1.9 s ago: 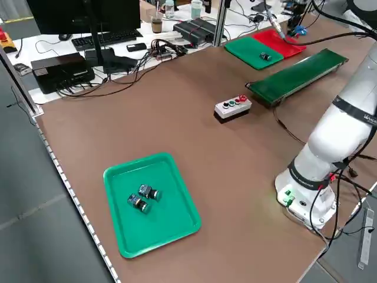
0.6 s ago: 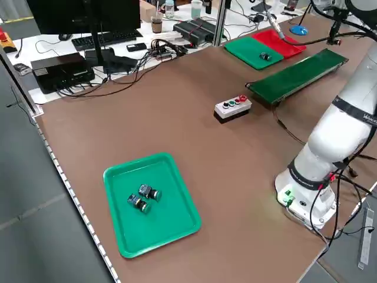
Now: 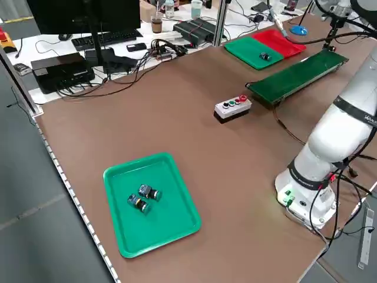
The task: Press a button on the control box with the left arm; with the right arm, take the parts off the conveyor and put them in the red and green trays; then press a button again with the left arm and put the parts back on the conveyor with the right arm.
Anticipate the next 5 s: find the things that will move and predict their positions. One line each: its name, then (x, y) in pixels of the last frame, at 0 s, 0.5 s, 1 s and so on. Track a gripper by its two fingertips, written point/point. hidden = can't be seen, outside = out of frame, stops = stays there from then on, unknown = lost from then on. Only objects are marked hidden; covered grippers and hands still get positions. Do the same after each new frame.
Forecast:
black robot gripper: (325, 49)/(329, 47) (324, 51)/(328, 48) (319, 51)/(323, 49) (300, 48)/(304, 46) (281, 45)/(286, 43) (270, 47)/(274, 45) (265, 51)/(270, 48) (264, 54)/(268, 52) (263, 57)/(266, 55) stops

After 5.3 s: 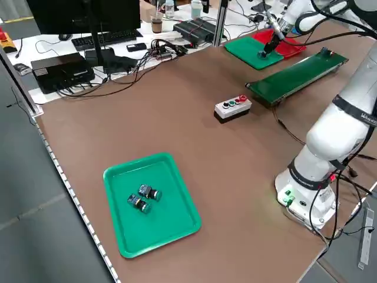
green-capped push-button part: (263, 55) (279, 47) (291, 43) (290, 57) (289, 68) stops
black robot gripper: (262, 56)/(265, 54) (277, 48)/(280, 46) (289, 45)/(293, 42) (288, 58)/(292, 55) (287, 69)/(291, 66) (287, 70)/(291, 67) (288, 65)/(293, 63) (289, 62)/(294, 60) outside outside outside

